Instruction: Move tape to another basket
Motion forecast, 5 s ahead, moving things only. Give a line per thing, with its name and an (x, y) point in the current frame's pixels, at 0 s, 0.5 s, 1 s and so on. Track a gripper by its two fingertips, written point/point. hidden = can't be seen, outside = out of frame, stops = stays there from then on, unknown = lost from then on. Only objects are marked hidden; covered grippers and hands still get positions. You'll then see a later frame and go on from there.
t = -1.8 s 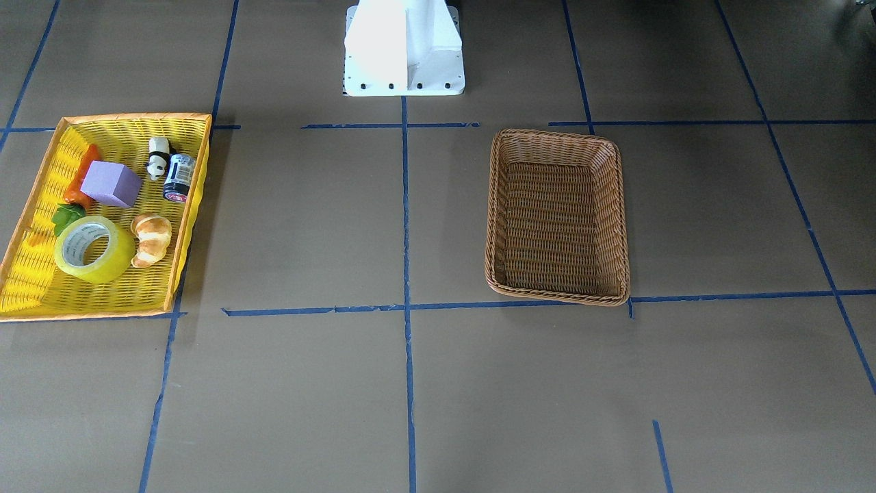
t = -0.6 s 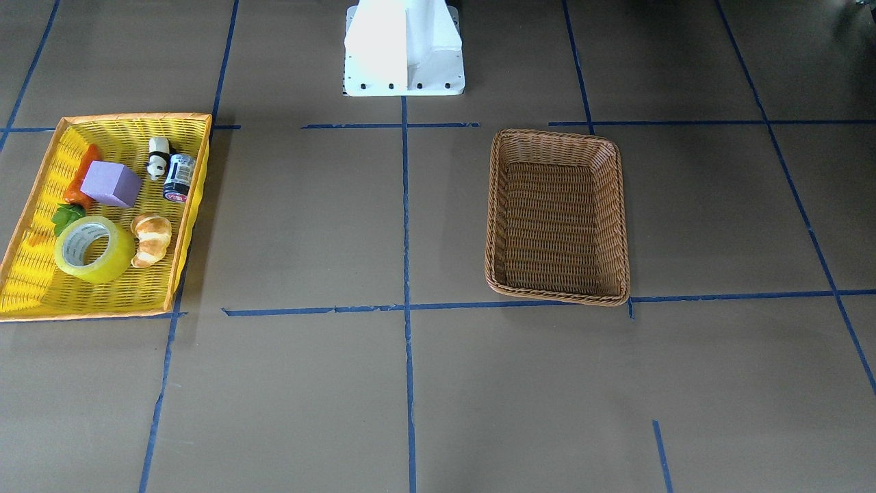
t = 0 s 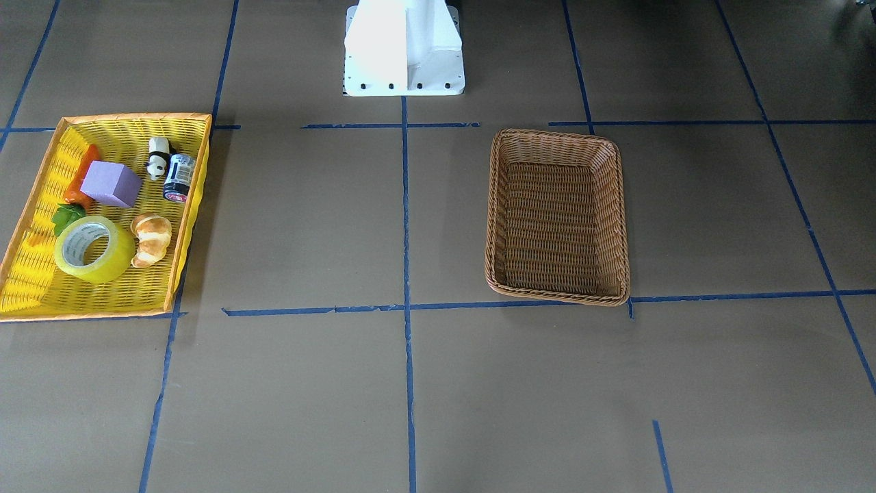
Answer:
robot's right gripper: outside outside outside outside (45, 216)/outside (82, 231)/(25, 241) (93, 248)/(38, 256) (99, 253)/(45, 260) (96, 254)/(45, 260) (81, 256)/(69, 257) (57, 238)/(46, 240)

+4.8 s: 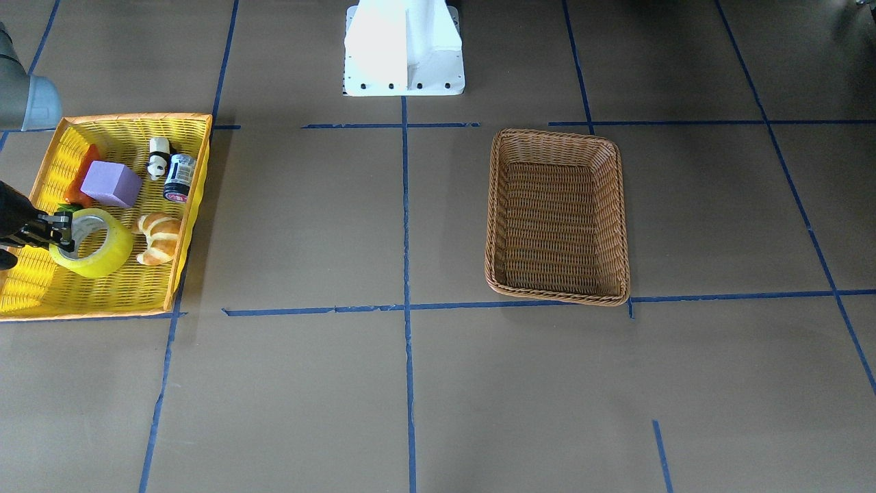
yellow tape roll: (92, 242) (101, 232) (111, 222) (174, 213) (238, 185) (276, 138) (298, 84) (327, 54) (358, 31) (384, 14) (396, 16)
robot's left gripper: outside outside outside (835, 164)/(789, 154) (730, 162)/(697, 151) (683, 139)/(664, 122) (630, 111)/(628, 87) (557, 64)/(569, 33) (501, 37)/(510, 4) (449, 12)/outside (429, 3)/outside
robot's right gripper: (71, 248)/(60, 250) (45, 227)/(34, 230) (80, 225)/(69, 227) (156, 225)/(147, 227) (237, 197)/(231, 201) (278, 152)/(276, 157) (302, 103)/(302, 111) (342, 55)/(342, 64) (374, 24)/(373, 33) (382, 18)/(382, 26) (393, 19)/(392, 28)

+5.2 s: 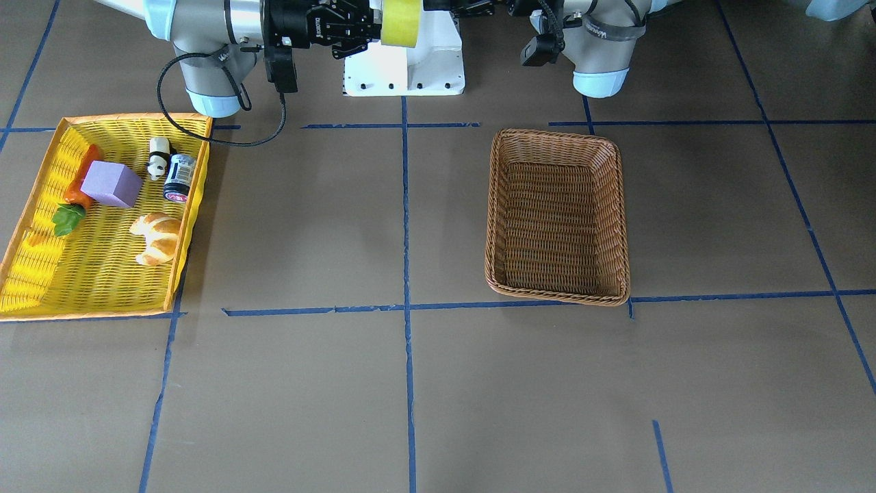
yellow tape roll: (401, 16) (408, 14) (412, 13) (414, 12) (415, 10) (435, 19) (475, 39) (509, 75) (536, 124) (554, 163) (558, 183)
robot's left gripper: (424, 1)/outside (416, 0)/outside outside outside outside outside (477, 16)/(475, 10) (497, 72)/(493, 67) (520, 117)/(513, 114) (539, 164)/(530, 162) (546, 181)/(537, 181)
robot's right gripper: (399, 23)/(398, 32) (406, 20)/(404, 29) (409, 19)/(408, 27) (410, 15)/(408, 29) (405, 2)/(401, 40) (402, 4)/(397, 44) (387, 36)/(376, 75) (340, 102)/(309, 136) (260, 184)/(211, 206) (179, 226)/(114, 242) (87, 225)/(13, 243)

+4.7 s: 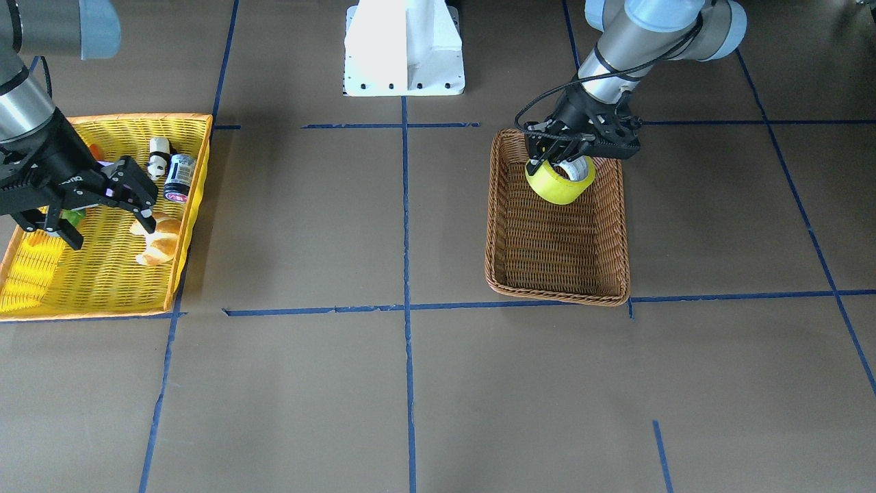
yellow tape roll: (560, 175) (557, 187) (555, 198) (552, 210) stops
robot's left gripper: (541, 172)/(532, 171) (545, 187)/(535, 187) (547, 202)/(531, 203) (610, 189)/(560, 188) (710, 175)/(655, 171) (836, 155)/(783, 152) outside/(870, 157) outside stops
robot's right gripper: (152, 229)/(85, 245) (57, 219)/outside outside outside outside outside outside stops

